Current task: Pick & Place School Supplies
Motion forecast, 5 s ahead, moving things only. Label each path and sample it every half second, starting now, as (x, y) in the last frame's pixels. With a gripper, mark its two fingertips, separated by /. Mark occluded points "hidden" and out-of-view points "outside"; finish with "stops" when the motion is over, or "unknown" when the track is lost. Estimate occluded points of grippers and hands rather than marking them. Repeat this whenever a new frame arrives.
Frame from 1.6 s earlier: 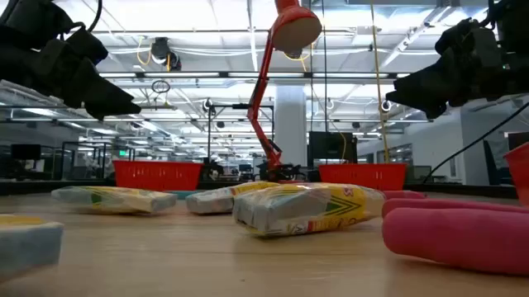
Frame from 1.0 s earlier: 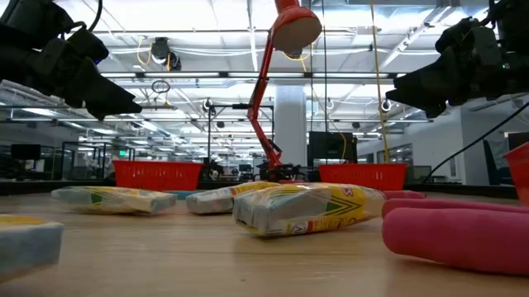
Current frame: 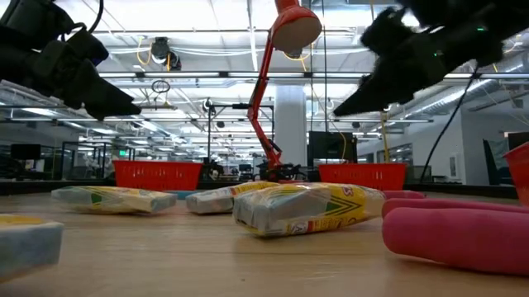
yellow crayon box: hidden hidden hidden hidden hidden hidden hidden (298, 189) (294, 165) (309, 151) (337, 156)
robot's right gripper: (337, 112)/(333, 115) (318, 158)/(315, 156) (317, 163)/(315, 160) (312, 192)/(308, 187) (304, 187)/(301, 180) (305, 187)/(302, 178) (308, 202)/(305, 194) (302, 199)/(301, 197) (289, 172)/(290, 170) (320, 144)/(320, 142) (353, 156)/(353, 153)

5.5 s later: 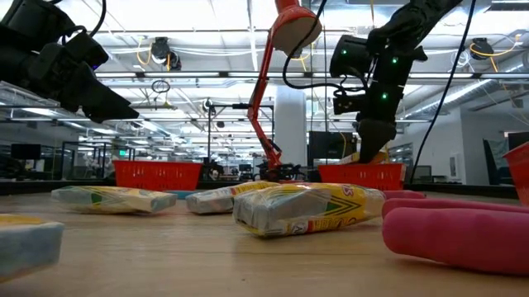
yellow crayon box: (234, 198) (234, 198) (234, 198) (234, 198) (233, 198) (232, 199) (229, 198) (221, 187) (234, 145) (297, 114) (354, 142)
robot's left gripper: (138, 117)/(129, 107) (137, 118)/(128, 108) (139, 114)/(130, 104) (137, 118)/(128, 108) (137, 119)/(127, 110) (137, 119)/(128, 109) (137, 119)/(128, 109) (136, 120)/(127, 111) (139, 128)/(130, 119) stops
robot's right gripper: (362, 164)/(362, 161) (343, 160)/(346, 154) (283, 125)/(279, 128) (247, 181)/(239, 175) (266, 194)/(256, 187) (266, 201)/(258, 194) (256, 216)/(252, 209) (242, 211)/(241, 209) (221, 132)/(222, 130) (317, 118)/(318, 115) (354, 148)/(355, 146)

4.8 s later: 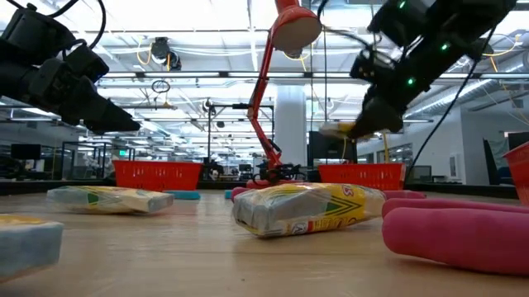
yellow crayon box: (346, 130) (366, 159) (366, 163) hidden hidden hidden hidden hidden hidden hidden hidden
blue eraser: (181, 196) (181, 196) (181, 196) (181, 196) (181, 196) (181, 196) (181, 196) (181, 196) (176, 196) (171, 197) (168, 197)
robot's left gripper: (139, 128)/(130, 120) (139, 128)/(130, 120) (139, 128)/(130, 120) (139, 129)/(130, 120) (151, 145)/(142, 139) (184, 177)/(175, 180) (185, 200)/(173, 205) (179, 204)/(177, 205) (193, 163)/(193, 163) (172, 171)/(169, 171) (185, 173)/(163, 182)
robot's right gripper: (350, 136)/(351, 134) (369, 161)/(370, 160) (373, 164)/(374, 162) (356, 155)/(359, 152) (311, 90)/(310, 92) (329, 94)/(322, 95) (339, 94)/(330, 95) (338, 94)/(331, 96) (338, 94)/(331, 97) (340, 96)/(332, 99) (342, 98)/(334, 101)

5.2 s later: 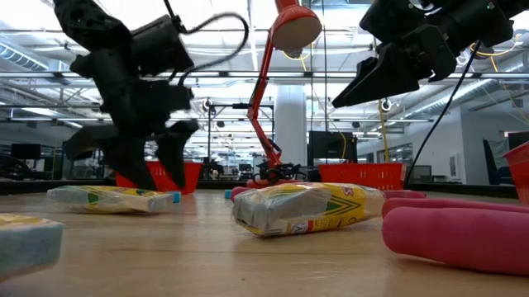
blue eraser: (168, 197) (178, 193) (177, 184) (173, 139) hidden hidden hidden hidden hidden hidden hidden
robot's left gripper: (182, 190)/(155, 200) (173, 204)/(163, 209) (181, 186)/(179, 187) (180, 132)/(179, 133) (168, 152)/(168, 153) (172, 154)/(171, 158) (198, 150)/(186, 153) (158, 174)/(139, 173) (145, 185)/(123, 186) (142, 205)/(122, 210) (135, 207)/(130, 209)

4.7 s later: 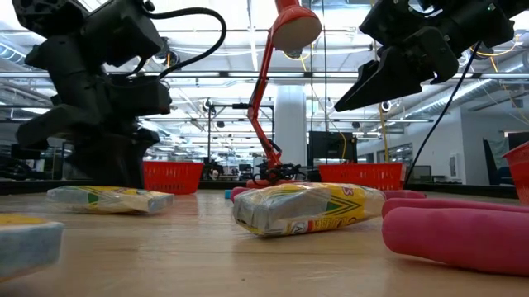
robot's left gripper: (139, 206)/(130, 208) (138, 205)/(133, 207) (153, 183)/(149, 185) (166, 141)/(165, 142) (163, 149)/(164, 149) (163, 154)/(165, 155) (184, 135)/(178, 134) (203, 168)/(194, 173) (230, 178)/(217, 188) (234, 176)/(221, 185) (239, 188)/(224, 201)

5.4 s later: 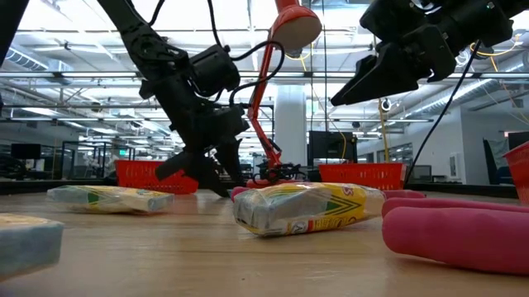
robot's left gripper: (242, 187)/(227, 199) (249, 201)/(235, 212) (239, 208)/(236, 210) (249, 195)/(249, 195) (246, 194)/(245, 195) (249, 186)/(242, 194) (247, 199)/(244, 202) (248, 196)/(247, 197) (248, 187)/(248, 187) stops

